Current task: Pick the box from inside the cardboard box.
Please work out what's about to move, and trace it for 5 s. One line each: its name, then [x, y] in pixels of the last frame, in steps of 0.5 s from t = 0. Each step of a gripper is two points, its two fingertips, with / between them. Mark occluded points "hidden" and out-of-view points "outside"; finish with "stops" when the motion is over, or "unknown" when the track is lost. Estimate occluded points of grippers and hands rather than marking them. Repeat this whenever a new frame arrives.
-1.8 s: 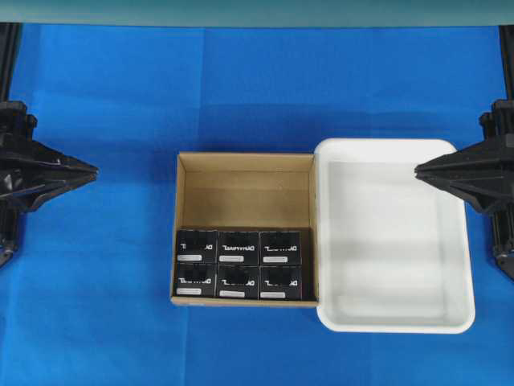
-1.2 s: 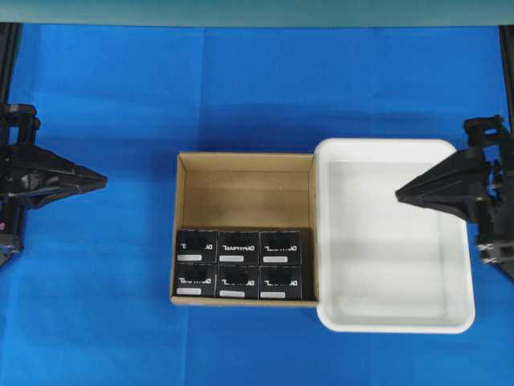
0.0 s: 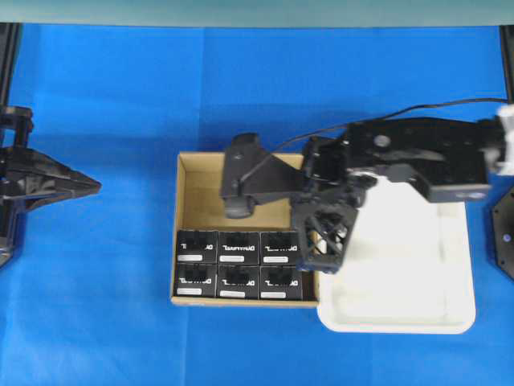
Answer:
small black Dynamixel box: [280, 248] [280, 248] [280, 248] [280, 248] [280, 248] [280, 248] [282, 235] [284, 218] [284, 204] stops
robot's right gripper: [299, 230]/[299, 229] [281, 229]/[281, 221] [270, 256]/[271, 203] [272, 263]/[275, 216] [273, 269]/[276, 223] [274, 265]/[278, 219] [277, 245]/[285, 201] [278, 224]/[284, 179] [279, 213]/[284, 168] [262, 210]/[267, 164] [269, 185]/[271, 130]

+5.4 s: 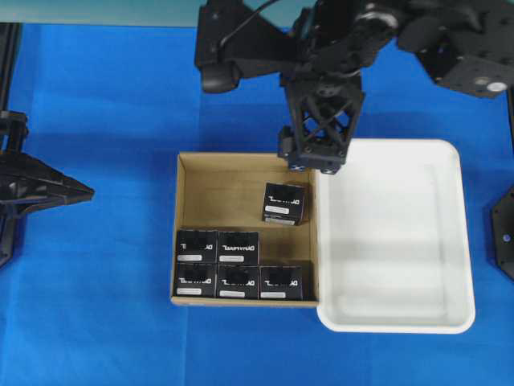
small black Dynamixel box: [284, 204] [284, 204] [284, 204] [284, 204] [284, 204] [284, 203] [284, 202] [284, 202] [284, 203] [295, 182] [323, 130]
robot's right gripper: [286, 162]/[287, 97] [308, 147]/[312, 74] [296, 181]/[301, 118] [289, 211]/[292, 155] [280, 218]/[282, 165] [278, 221]/[280, 170] [279, 227]/[281, 178] [278, 230]/[280, 181] [278, 228]/[279, 197] [276, 210]/[277, 177] [322, 154]/[320, 113]

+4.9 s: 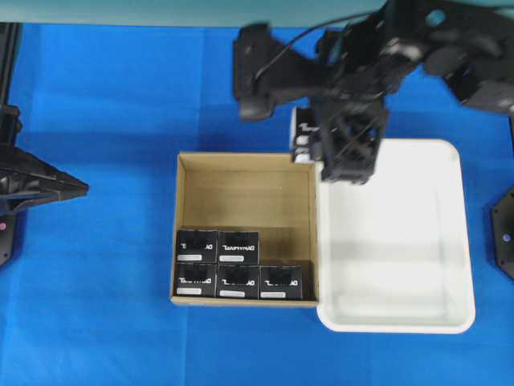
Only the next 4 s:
small black Dynamixel box: [316, 136] [359, 101] [365, 124] [364, 159] [355, 176] [349, 174] [353, 175] stops
robot's right gripper: [313, 161]/[311, 121] [360, 127]/[359, 84] [366, 147]/[362, 107] [366, 179]/[362, 145] [353, 197]/[350, 166] [346, 194]/[344, 163] [351, 194]/[349, 164] [353, 197]/[351, 162] [351, 203]/[348, 159]

